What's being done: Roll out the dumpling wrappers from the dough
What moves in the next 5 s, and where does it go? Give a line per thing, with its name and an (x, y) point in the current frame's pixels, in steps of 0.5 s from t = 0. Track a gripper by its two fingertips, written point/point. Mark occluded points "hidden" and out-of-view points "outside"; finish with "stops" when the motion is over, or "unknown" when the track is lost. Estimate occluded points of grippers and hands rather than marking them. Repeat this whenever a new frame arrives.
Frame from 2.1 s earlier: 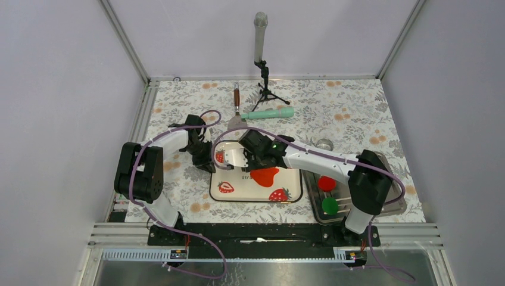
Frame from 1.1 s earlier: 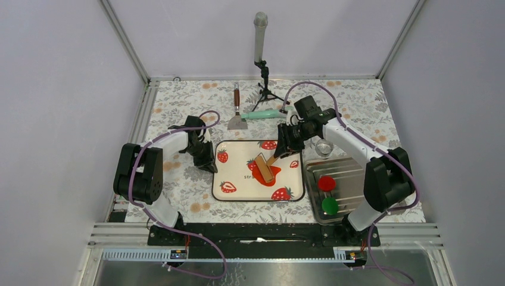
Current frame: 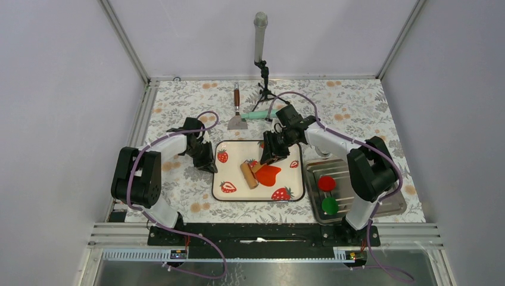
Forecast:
wooden dough roller: (253, 172) (245, 170) (266, 164) (268, 165) (271, 163) (276, 162) (289, 158) (293, 155) (291, 158) (290, 162) (290, 162)
robot's left gripper: (215, 171)/(217, 171) (215, 171)/(217, 171) (215, 171)/(217, 170) (216, 169)/(218, 169) (217, 169)/(218, 168) (216, 168)/(218, 168) (216, 168)/(217, 168) (212, 166)/(219, 164) (243, 147)/(251, 156) (286, 141)/(292, 153) (291, 146)/(296, 156)
robot's right gripper: (262, 164)/(267, 164) (252, 161)/(256, 160) (271, 156)/(276, 155) (280, 156)/(285, 155) (286, 155)/(291, 154) (298, 158)/(305, 156) (313, 155)/(321, 153) (310, 144)/(314, 143) (303, 148)/(307, 147) (300, 153)/(304, 152) (299, 152)/(304, 152)

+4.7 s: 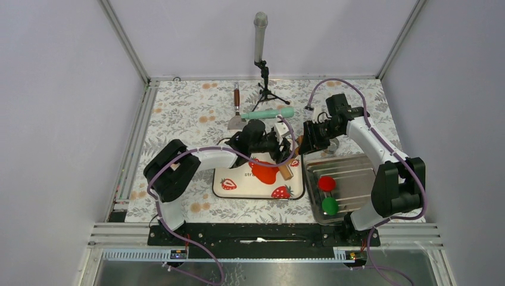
wooden dough roller: (290, 162) (290, 162) (290, 162) (292, 163) (291, 164) (287, 161) (281, 163) (275, 166) (269, 171) (263, 175) (256, 157)
robot's left gripper: (290, 143)/(296, 154) (291, 157)/(293, 163) (291, 159)/(293, 163) (294, 158)/(295, 162) (293, 160)/(295, 164) (266, 136)/(273, 145) (210, 158)/(220, 157) (212, 170)/(218, 168) (218, 171)/(219, 171) stops
robot's right gripper: (300, 153)/(304, 152) (299, 152)/(303, 152) (295, 151)/(303, 152) (296, 152)/(302, 153) (298, 156)/(302, 157) (298, 141)/(302, 140) (287, 157)/(290, 157) (284, 156)/(288, 156) (280, 162)/(284, 161) (271, 167)/(275, 166) (263, 152)/(265, 147)

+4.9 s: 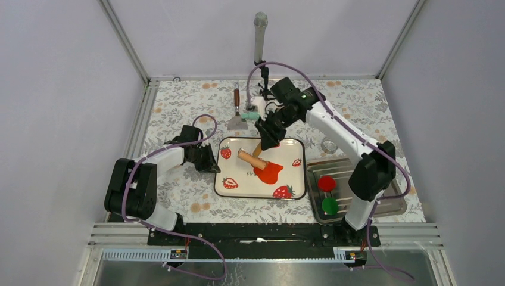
wooden dough roller: (255, 156) (267, 167) (275, 171) hidden hidden hidden (269, 156) (269, 164) hidden hidden (271, 158)
strawberry-print tray: (260, 168) (262, 165) (262, 164) (261, 157) (260, 153) (260, 152) (262, 161) (263, 168) stops
flattened red dough: (268, 172) (270, 170) (270, 169) (268, 160) (267, 155) (266, 154) (269, 164) (271, 173) stops
robot's right gripper: (262, 149)/(264, 144) (272, 168)/(270, 162) (277, 170)/(276, 164) (273, 162)/(273, 155) (270, 154)/(269, 148) (267, 144)/(267, 138) (271, 149)/(271, 142) (275, 170)/(274, 163) (272, 166)/(271, 159) (267, 156)/(267, 149) (275, 151)/(279, 147)

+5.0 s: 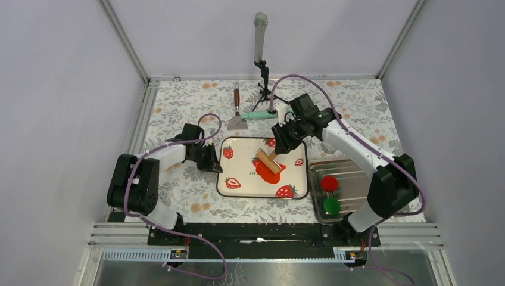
wooden dough roller: (271, 158) (269, 163) (267, 167) (267, 166) (270, 163) (273, 160) (276, 156) (282, 151) (293, 146) (284, 157) (276, 166)
robot's right gripper: (276, 152)/(279, 149) (276, 156)/(280, 155) (275, 157)/(280, 156) (271, 160)/(275, 159) (259, 161)/(263, 160) (276, 148)/(280, 146) (281, 147)/(285, 146) (288, 142)/(293, 140) (296, 139)/(300, 137) (288, 150)/(292, 148) (283, 156)/(287, 154)

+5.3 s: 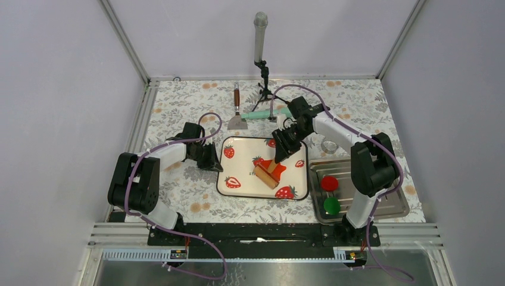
wooden dough roller: (270, 171) (272, 165) (274, 159) (273, 158) (265, 162) (253, 170) (261, 168) (267, 169) (279, 163) (291, 155) (295, 139)
robot's left gripper: (221, 170)/(222, 170) (221, 170)/(222, 170) (221, 170)/(222, 170) (221, 170)/(222, 170) (220, 170)/(220, 170) (220, 170)/(220, 170) (220, 170)/(221, 170) (220, 170)/(220, 169) (220, 169)/(221, 169) (220, 169)/(221, 169) (220, 156)/(228, 156)
robot's right gripper: (277, 162)/(280, 160) (268, 168)/(271, 166) (270, 147)/(274, 145) (281, 150)/(285, 150) (276, 152)/(280, 152) (263, 161)/(266, 161) (268, 159)/(271, 158) (278, 161)/(282, 160) (290, 154)/(295, 154) (301, 149)/(306, 148) (303, 132)/(307, 130)

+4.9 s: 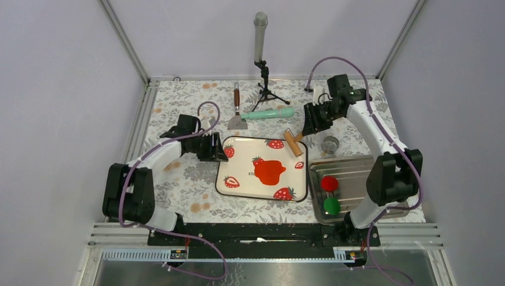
wooden dough roller: (297, 140) (281, 139) (274, 143) (270, 141) (263, 134) (193, 163) (193, 174) stops
metal ring cutter: (330, 145) (330, 145) (330, 145) (330, 145) (330, 145) (330, 145) (330, 145) (330, 145) (331, 145) (322, 142) (306, 137)
robot's left gripper: (220, 160)/(228, 159) (249, 134)/(255, 151) (273, 131)/(278, 147) (282, 137)/(283, 144) (255, 139)/(257, 143) (194, 162)/(198, 163) (188, 167)/(200, 168) (188, 149)/(200, 150) (193, 146)/(205, 147) (197, 145)/(208, 147) (238, 134)/(246, 137)
robot's right gripper: (303, 134)/(308, 133) (290, 133)/(293, 134) (287, 137)/(290, 138) (287, 135)/(289, 136) (295, 128)/(302, 130) (318, 134)/(335, 131) (332, 138)/(339, 137) (339, 142)/(341, 142) (339, 142)/(340, 142) (337, 141)/(337, 141) (298, 137)/(298, 137)

